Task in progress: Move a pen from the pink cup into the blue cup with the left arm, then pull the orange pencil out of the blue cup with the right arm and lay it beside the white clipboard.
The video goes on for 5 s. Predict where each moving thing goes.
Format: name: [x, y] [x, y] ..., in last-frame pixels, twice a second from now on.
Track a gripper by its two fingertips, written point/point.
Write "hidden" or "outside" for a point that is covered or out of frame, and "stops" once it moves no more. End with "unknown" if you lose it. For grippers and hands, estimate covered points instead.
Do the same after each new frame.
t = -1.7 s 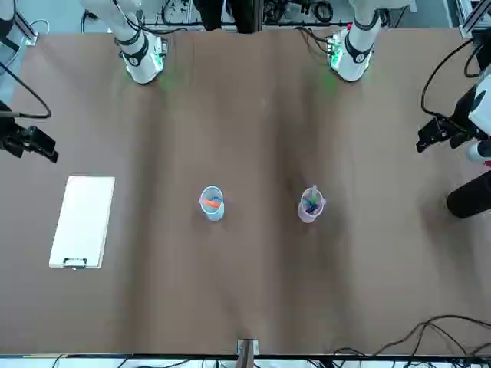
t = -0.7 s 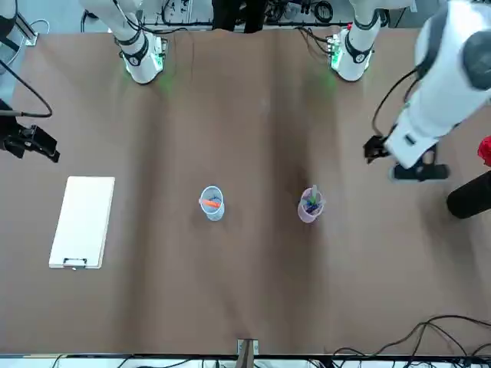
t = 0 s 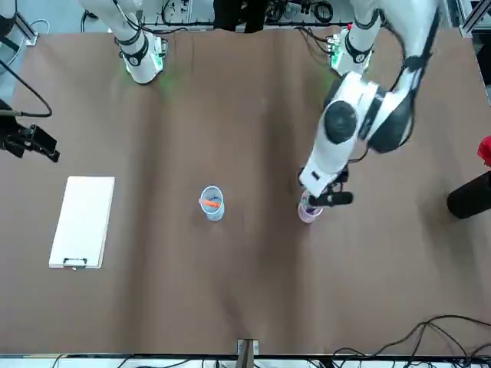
right gripper: [302, 190]/[325, 192] [302, 195]/[321, 197] [302, 200]/[316, 202] [303, 203]/[313, 204] [303, 202]/[312, 203] [303, 202]/[312, 203] [303, 202]/[311, 204] stops

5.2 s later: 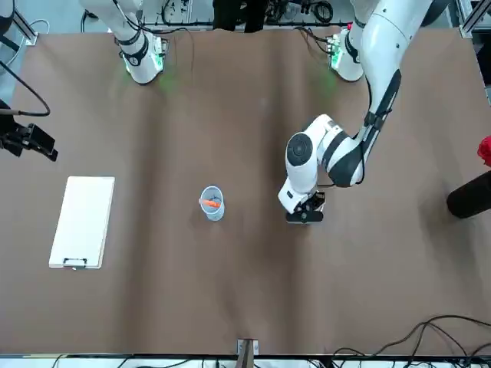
blue pen: hidden hidden hidden [269, 182] [242, 191] [218, 198] [214, 195] [214, 200] stops
left gripper: [55, 161]/[58, 153] [55, 161]/[58, 153] [55, 161]/[58, 153] [55, 161]/[58, 153] [55, 161]/[58, 153] [55, 160]/[58, 153] [55, 160]/[58, 153] [55, 160]/[58, 153] [76, 167]/[78, 159] [101, 175]/[103, 167] [179, 204]/[180, 197]
right gripper: [303, 205]/[307, 205] [304, 206]/[308, 207] [304, 209]/[308, 209] [272, 186]/[277, 186] [241, 189]/[246, 190] [219, 195]/[224, 196] [213, 190]/[220, 190] [210, 192]/[232, 186] [255, 195]/[282, 189] [312, 196]/[341, 192] [378, 170]/[411, 167]

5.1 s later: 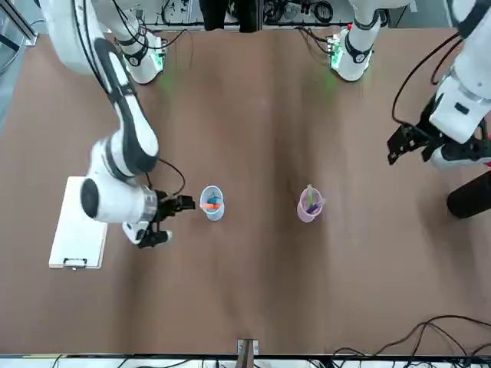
orange pencil: [210, 205] [210, 205] [210, 205] [210, 205] [210, 205] [210, 205] [210, 205] [210, 202] [187, 194] [151, 185] [127, 186]
left gripper: [195, 209]/[195, 202] [205, 209]/[205, 202] [205, 208]/[205, 202] [205, 208]/[205, 202] [207, 207]/[207, 202] [206, 207]/[206, 204] [206, 207]/[206, 204] [205, 203]/[205, 200] [180, 195]/[180, 191] [143, 187]/[143, 183] [121, 190]/[120, 186]
right gripper: [391, 164]/[425, 161] [404, 147]/[438, 146] [404, 149]/[437, 149] [407, 149]/[441, 152] [407, 145]/[440, 147] [409, 144]/[442, 147] [409, 144]/[443, 147] [408, 146]/[443, 149] [411, 149]/[445, 149] [414, 150]/[448, 149] [415, 150]/[450, 149]

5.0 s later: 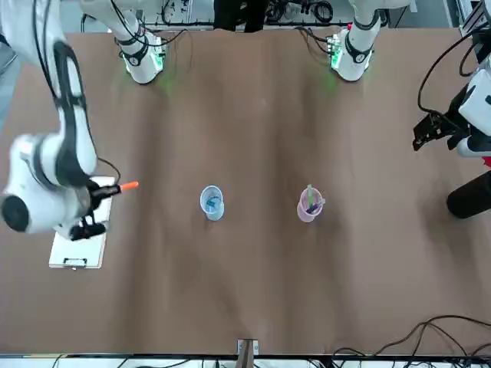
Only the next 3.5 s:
orange pencil: [127, 186] [129, 196] [132, 206] [133, 215] [131, 223] stops
left gripper: [121, 190]/[120, 186] [125, 204]/[123, 200] [129, 217]/[126, 214] [132, 230]/[128, 227] [133, 240]/[128, 237] [123, 240]/[119, 234] [94, 220]/[94, 211] [64, 181]/[65, 173]

